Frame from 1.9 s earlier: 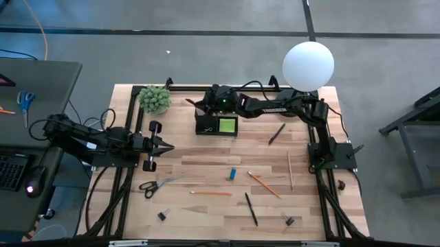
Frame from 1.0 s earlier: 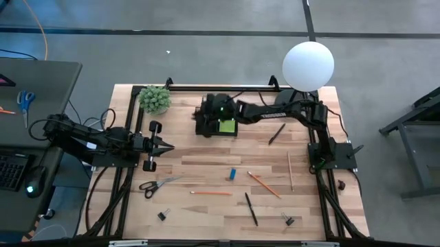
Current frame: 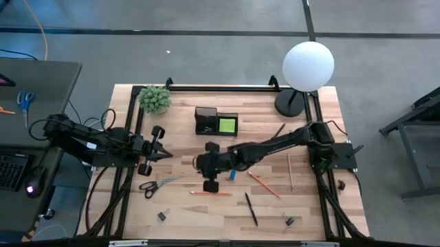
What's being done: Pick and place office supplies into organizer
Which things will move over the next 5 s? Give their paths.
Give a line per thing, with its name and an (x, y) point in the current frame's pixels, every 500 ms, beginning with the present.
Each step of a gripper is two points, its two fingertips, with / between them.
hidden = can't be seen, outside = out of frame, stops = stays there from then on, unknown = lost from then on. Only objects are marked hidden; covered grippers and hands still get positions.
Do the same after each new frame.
robot's right gripper: (197, 173)/(197, 170) (200, 190)/(199, 187) (200, 193)/(200, 189) (202, 192)/(202, 187) (203, 192)/(203, 189) (203, 190)/(203, 189) (198, 175)/(198, 175) (196, 142)/(196, 142) (201, 150)/(202, 147) (206, 148)/(207, 146) (214, 139)/(214, 138)

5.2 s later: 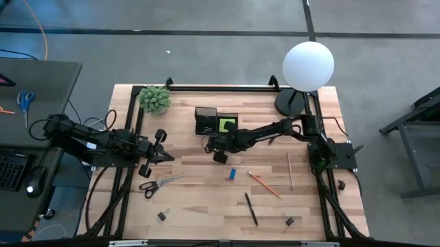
orange pencil: hidden hidden (208, 161) (206, 160) (203, 155) (203, 152) (201, 152) (199, 154) (197, 154) (195, 155) (194, 149)
robot's right gripper: (219, 142)/(219, 141) (214, 154)/(214, 152) (210, 161)/(210, 160) (208, 161)/(208, 161) (203, 152)/(203, 152) (201, 151)/(201, 150) (202, 155)/(202, 152) (200, 159)/(200, 158) (200, 160)/(201, 158) (200, 158)/(200, 158) (195, 155)/(195, 155)

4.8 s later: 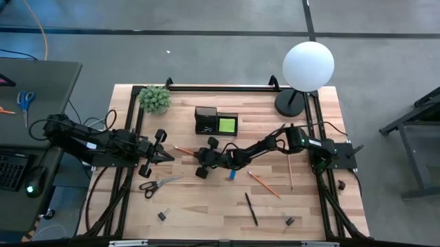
orange pencil: (195, 155) (194, 139) (193, 123) (192, 108) (200, 104) (209, 100) (203, 104) (196, 113) (195, 118) (195, 121) (195, 122)
robot's left gripper: (174, 160)/(174, 160) (174, 162)/(174, 162) (174, 162)/(174, 162) (175, 161)/(174, 161) (177, 157)/(176, 158) (176, 158)/(176, 158) (177, 156)/(176, 156) (178, 138)/(178, 138) (171, 128)/(171, 128) (182, 119)/(185, 127) (188, 114)/(193, 120)
robot's right gripper: (198, 158)/(198, 157) (193, 143)/(194, 143) (195, 115)/(195, 115) (192, 109)/(192, 109) (193, 100)/(193, 100) (216, 101)/(216, 101) (208, 103)/(208, 103) (198, 114)/(198, 114) (197, 120)/(197, 120) (198, 122)/(198, 122) (200, 124)/(200, 124)

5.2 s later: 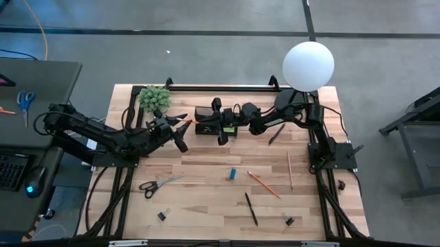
orange pencil: (195, 122) (193, 121) (189, 110) (193, 110) (196, 111) (199, 113) stops
robot's left gripper: (188, 114)/(192, 119) (191, 117)/(191, 117) (194, 105)/(194, 106) (199, 105)/(199, 106) (200, 105)/(202, 108) (200, 108)/(203, 115) (203, 132)/(204, 138) (201, 143)/(201, 148) (201, 147)/(200, 152) stops
robot's right gripper: (199, 124)/(199, 124) (199, 125)/(199, 125) (200, 137)/(200, 136) (199, 140)/(199, 140) (199, 147)/(199, 147) (212, 137)/(212, 137) (251, 139)/(251, 138) (268, 143)/(268, 139) (277, 142)/(276, 138) (274, 140)/(273, 136) (270, 142)/(269, 138)

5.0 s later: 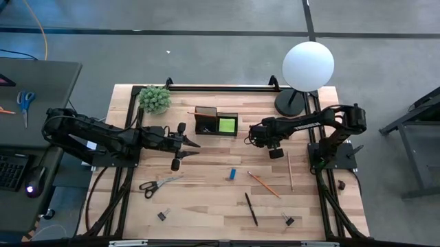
robot's left gripper: (200, 148)/(200, 153) (200, 148)/(200, 153) (200, 148)/(199, 153) (195, 141)/(195, 146) (187, 137)/(187, 143) (187, 138)/(187, 143) (187, 138)/(187, 143) (187, 138)/(187, 143) (187, 143)/(187, 148) (187, 149)/(185, 154) (187, 148)/(186, 153)
robot's right gripper: (270, 142)/(269, 138) (267, 145)/(267, 142) (247, 141)/(247, 139) (205, 114)/(205, 111) (198, 101)/(198, 99) (200, 107)/(201, 105) (200, 108)/(202, 103) (213, 142)/(213, 138) (240, 167)/(241, 163) (249, 177)/(250, 172) (255, 179)/(257, 176)

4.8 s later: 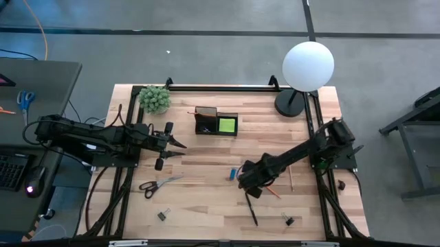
orange pencil: (264, 185) (264, 185) (265, 183) hidden hidden (205, 112) (205, 111) (203, 113) stops
robot's right gripper: (256, 179)/(258, 175) (254, 180)/(256, 176) (256, 177)/(256, 176) (245, 169)/(245, 168) (208, 130)/(208, 130) (201, 100)/(201, 100) (202, 106)/(202, 106) (201, 110)/(203, 105) (213, 136)/(214, 130) (223, 162)/(223, 157) (230, 175)/(228, 169)

